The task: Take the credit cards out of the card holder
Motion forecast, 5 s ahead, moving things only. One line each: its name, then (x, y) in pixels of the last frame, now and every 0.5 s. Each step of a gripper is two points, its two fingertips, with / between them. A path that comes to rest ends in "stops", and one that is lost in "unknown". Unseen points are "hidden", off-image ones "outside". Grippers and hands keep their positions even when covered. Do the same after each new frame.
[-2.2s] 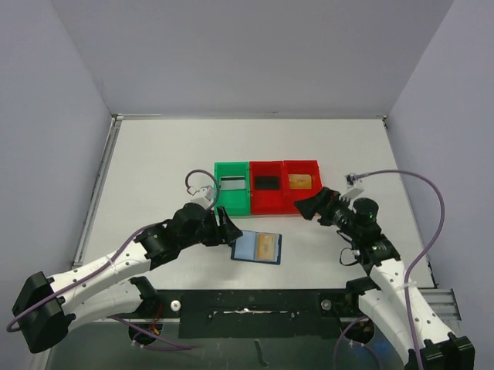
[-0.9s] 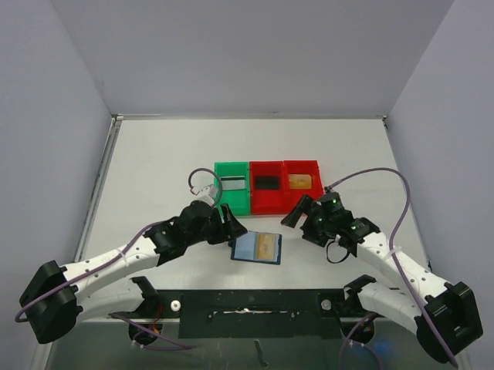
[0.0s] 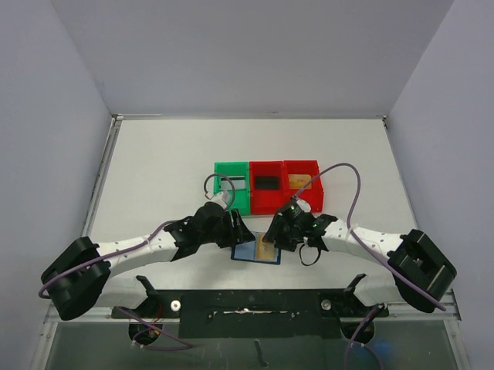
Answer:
robot's right gripper: (265, 240)/(274, 244) (268, 238)/(271, 241) (272, 238)/(276, 241) (262, 234)/(269, 237) (266, 242)/(270, 244) (265, 235)/(270, 237) (265, 240)/(268, 242) (264, 240)/(267, 242) (267, 234)/(272, 236) (258, 236)/(261, 237) (258, 236)/(261, 237)

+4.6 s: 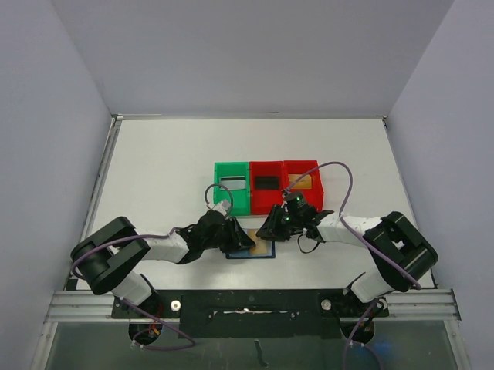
gold credit card: (259, 242) (258, 242) (258, 240) (257, 244) (257, 247) (256, 247) (254, 247) (252, 247) (251, 247) stops
robot's left gripper: (251, 246)/(255, 244) (250, 245)/(250, 245) (251, 244)/(251, 244) (251, 252)/(251, 252) (246, 251)/(246, 251) (240, 249)/(240, 249) (243, 247)/(251, 244) (246, 247)/(248, 246) (245, 246)/(245, 246) (241, 249)/(245, 248) (237, 253)/(241, 252)
robot's right gripper: (258, 235)/(261, 237) (259, 236)/(262, 237) (265, 233)/(269, 234) (269, 241)/(270, 241) (264, 236)/(267, 237) (262, 235)/(266, 236) (258, 237)/(260, 238) (254, 238)/(256, 238) (259, 241)/(263, 242) (258, 247)/(261, 248) (254, 249)/(256, 249)

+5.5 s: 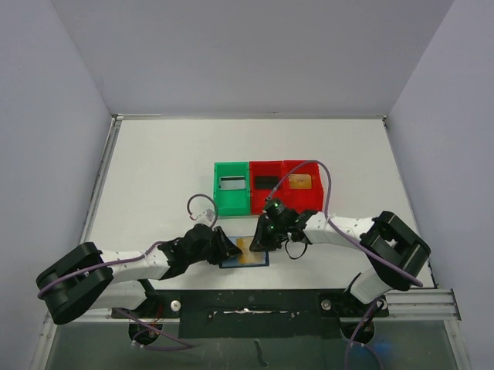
gold credit card: (246, 251) (246, 251) (247, 251) (246, 250) (243, 250) (239, 251) (239, 246) (241, 238) (243, 230) (245, 226) (247, 226)
robot's left gripper: (237, 254)/(241, 252) (237, 255)/(238, 255) (238, 254)/(242, 251) (242, 253)/(244, 252) (240, 251)/(240, 251) (235, 250)/(235, 250) (233, 248)/(233, 248) (235, 240)/(235, 240) (240, 231)/(240, 231) (242, 226)/(242, 226) (243, 226)/(243, 226)
robot's right gripper: (251, 249)/(253, 249) (256, 251)/(258, 251) (256, 247)/(258, 247) (251, 247)/(253, 248) (252, 247)/(255, 247) (255, 232)/(267, 236) (254, 226)/(271, 232) (261, 219)/(277, 225) (266, 215)/(275, 221) (259, 218)/(263, 222) (254, 217)/(255, 218)

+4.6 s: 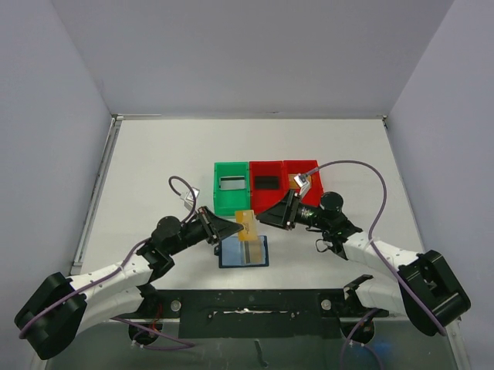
gold credit card: (246, 225) (247, 226) (246, 224) (245, 219) (247, 221) (270, 194) (294, 183) hidden hidden hidden hidden
robot's left gripper: (243, 226)/(243, 226) (243, 226)/(243, 226) (242, 225)/(242, 225) (241, 220)/(241, 220) (241, 222)/(241, 222) (232, 225)/(238, 222) (222, 230)/(232, 226) (221, 230)/(232, 227) (224, 227)/(235, 223) (224, 228)/(234, 225) (225, 231)/(236, 227)
robot's right gripper: (257, 216)/(260, 219) (254, 219)/(255, 219) (254, 219)/(255, 219) (246, 217)/(246, 217) (247, 220)/(247, 220) (267, 191)/(267, 191) (300, 188)/(300, 188) (305, 184)/(305, 184) (305, 182)/(305, 182) (305, 178)/(305, 178) (300, 176)/(300, 176)

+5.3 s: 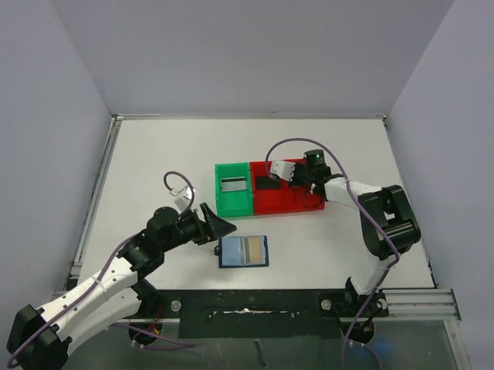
robot's left gripper: (225, 230)/(235, 227) (224, 225)/(232, 222) (218, 221)/(228, 218) (216, 225)/(227, 222) (221, 228)/(232, 225) (223, 232)/(235, 228) (226, 240)/(239, 236) (230, 248)/(243, 246) (228, 250)/(241, 248) (231, 256)/(238, 255) (222, 253)/(234, 252)
robot's right gripper: (298, 172)/(298, 171) (297, 176)/(298, 171) (299, 179)/(302, 169) (303, 160)/(310, 147) (313, 158)/(339, 152) (303, 195)/(319, 205) (278, 216)/(294, 229) (259, 239)/(269, 244) (254, 239)/(260, 243) (253, 243)/(259, 246) (254, 245)/(257, 246)

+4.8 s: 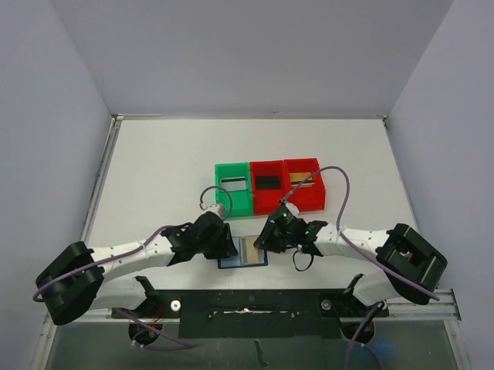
robot's left gripper: (229, 254)/(236, 254) (218, 255)/(230, 254) (223, 258)/(228, 257) (224, 258)/(227, 257) (220, 254)/(225, 253) (214, 247)/(221, 246) (232, 248)/(240, 247) (228, 256)/(235, 255) (226, 258)/(228, 258) stops
robot's right gripper: (255, 244)/(258, 246) (252, 243)/(254, 244) (245, 240)/(247, 241) (243, 240)/(245, 241) (232, 238)/(236, 239) (233, 238)/(239, 239) (239, 235)/(246, 238) (238, 242)/(243, 243) (237, 250)/(242, 251) stops

